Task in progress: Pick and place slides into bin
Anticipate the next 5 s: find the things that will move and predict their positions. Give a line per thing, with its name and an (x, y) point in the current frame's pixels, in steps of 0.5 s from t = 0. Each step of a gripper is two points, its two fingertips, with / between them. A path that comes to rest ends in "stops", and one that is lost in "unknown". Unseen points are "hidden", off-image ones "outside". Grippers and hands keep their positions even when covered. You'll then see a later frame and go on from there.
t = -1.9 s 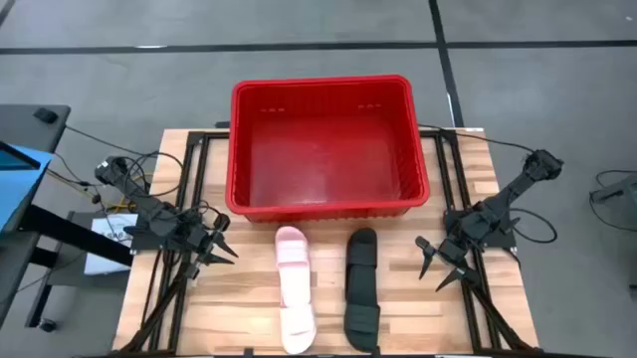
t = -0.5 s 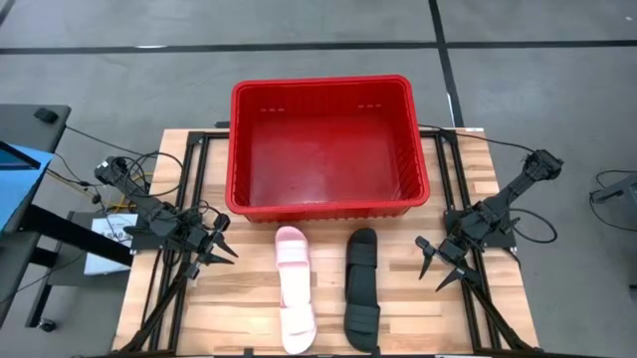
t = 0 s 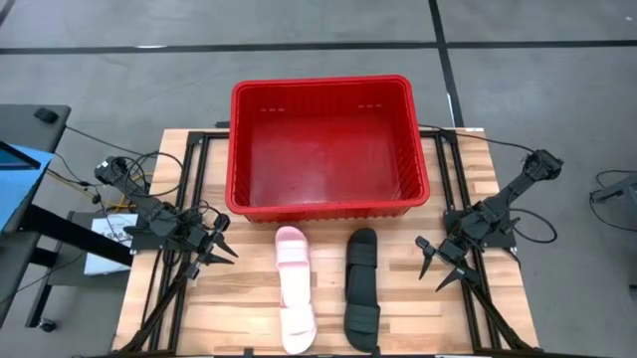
robot's left gripper: (237, 259)/(234, 264) (237, 259)/(234, 264) (240, 253)/(237, 258) (231, 265)/(227, 267) (164, 225)/(157, 228) (234, 225)/(233, 231) (270, 259)/(270, 266) (294, 269)/(296, 279) (293, 269)/(295, 278) (292, 259)/(294, 268) (290, 260)/(290, 268)

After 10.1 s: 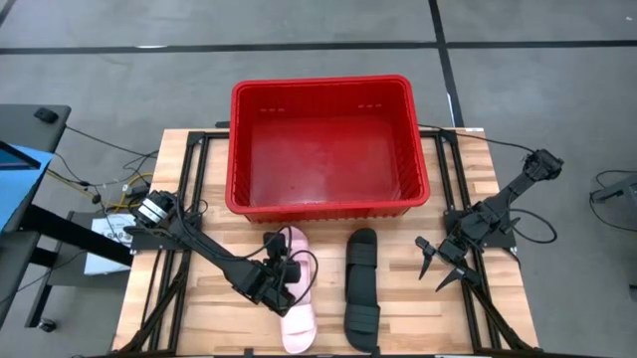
pink slide sandal: (295, 266) (295, 266) (295, 266) (296, 265) (296, 270) (295, 278) (297, 257) (300, 220) (307, 165) (309, 141) (306, 136)
robot's left gripper: (291, 248)/(292, 259) (289, 246)/(290, 254) (289, 251)/(289, 251) (295, 250)/(295, 250) (294, 255)/(294, 255) (293, 263)/(293, 263) (297, 264)/(297, 264) (296, 201)/(296, 201) (289, 131)/(289, 131) (305, 111)/(305, 111) (295, 114)/(295, 114)

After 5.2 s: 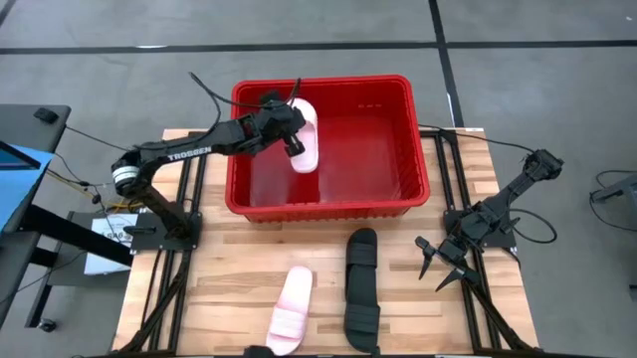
pink slide sandal: (304, 135) (311, 148) (315, 153) stops
robot's left gripper: (299, 115)/(299, 115) (309, 129)/(309, 129) (312, 134)/(312, 134) (313, 133)/(313, 133) (313, 136)/(313, 136) (316, 139)/(316, 141) (314, 140)/(315, 142) (313, 137)/(315, 144) (313, 139)/(315, 146) (311, 144)/(313, 151) (311, 145)/(311, 153)

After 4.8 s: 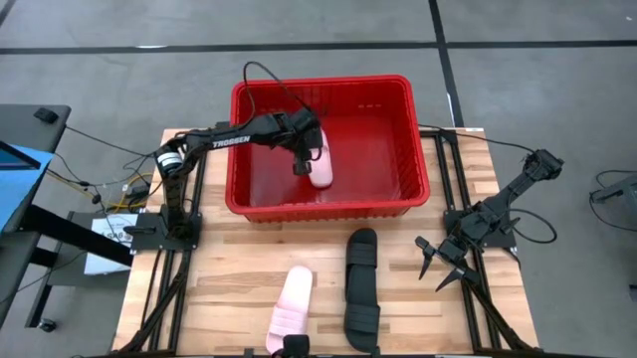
robot's left gripper: (310, 146)/(311, 154) (311, 130)/(313, 138) (318, 134)/(317, 145) (311, 201)/(307, 214) (307, 247)/(303, 260) (286, 263)/(281, 275) (260, 272)/(252, 281) (246, 288)/(237, 296) (253, 279)/(245, 287) (261, 270)/(254, 278) (264, 268)/(257, 277)

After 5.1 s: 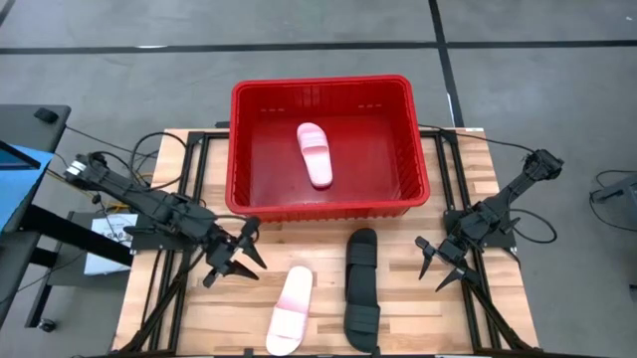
robot's left gripper: (266, 270)/(259, 279) (269, 285)/(260, 292) (268, 286)/(260, 293) (251, 306)/(242, 312) (257, 300)/(250, 309) (281, 323)/(276, 334) (276, 341)/(271, 352) (278, 355)/outside (278, 350)/outside stops

